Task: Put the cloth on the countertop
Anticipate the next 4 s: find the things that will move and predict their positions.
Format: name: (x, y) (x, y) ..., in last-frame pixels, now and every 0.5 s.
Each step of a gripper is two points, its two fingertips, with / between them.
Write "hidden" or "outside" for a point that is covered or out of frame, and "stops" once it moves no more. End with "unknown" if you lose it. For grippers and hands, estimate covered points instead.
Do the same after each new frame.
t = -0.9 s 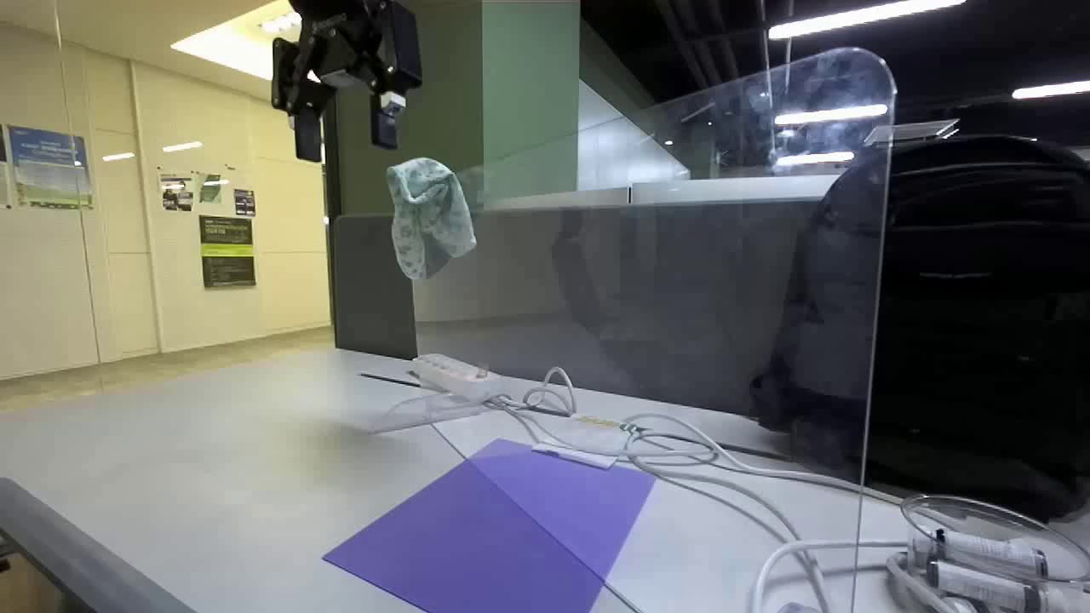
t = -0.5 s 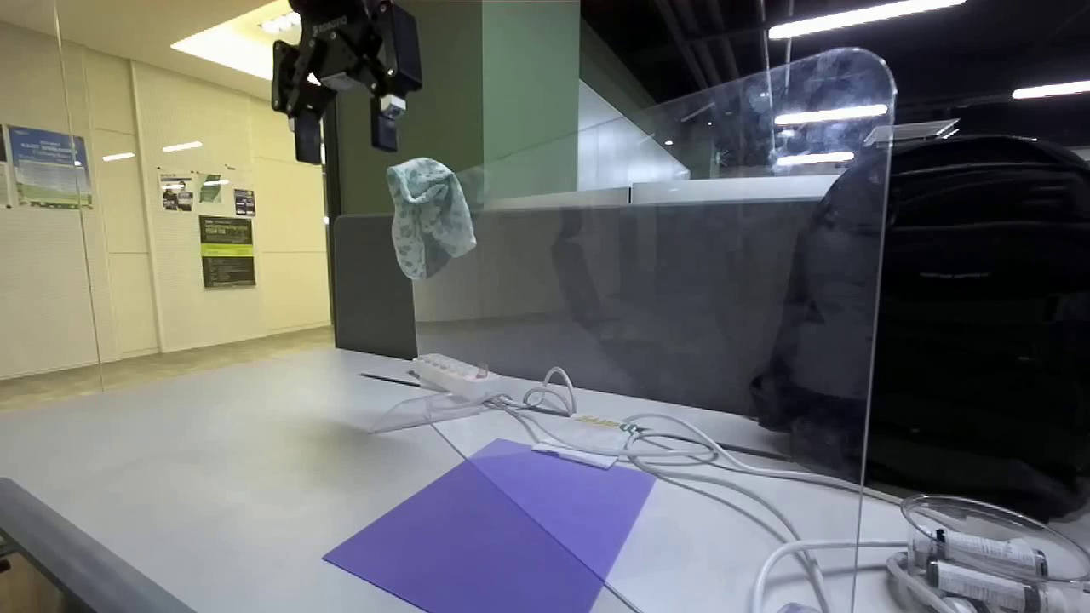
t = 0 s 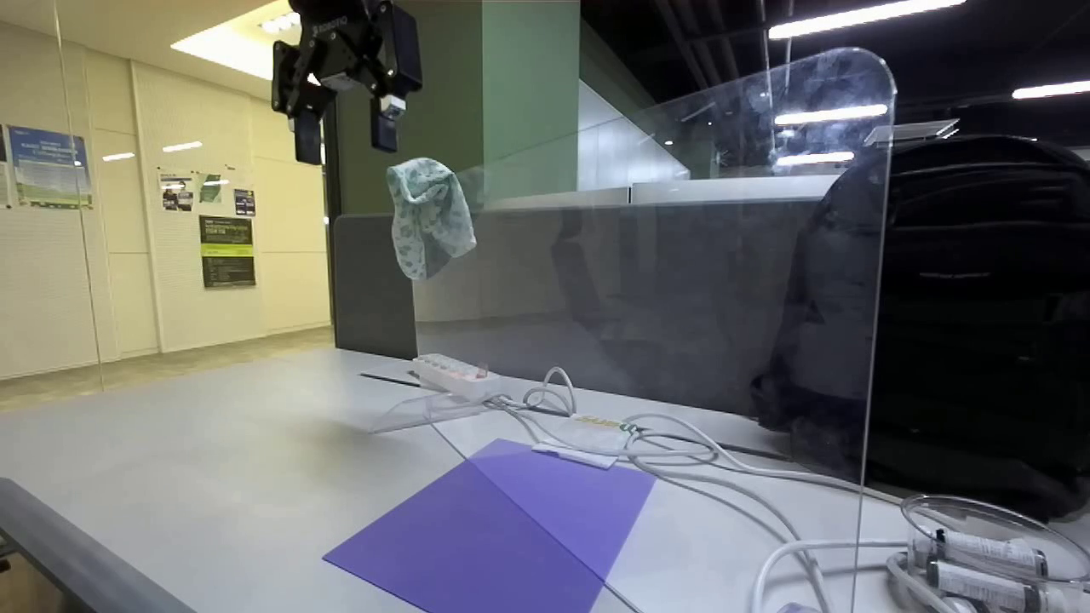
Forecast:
green floral cloth: (429, 216) (429, 216) (429, 216) (429, 216) (429, 216) (433, 220) (431, 221) (373, 269) (329, 406)
black robot gripper: (310, 163)/(385, 150) (324, 168)/(391, 156) (332, 169)/(397, 157) (362, 148)/(425, 138) (378, 172)/(436, 167) (410, 203)/(444, 208) (410, 211)/(417, 215) (344, 243)/(351, 245) (297, 260)/(326, 264)

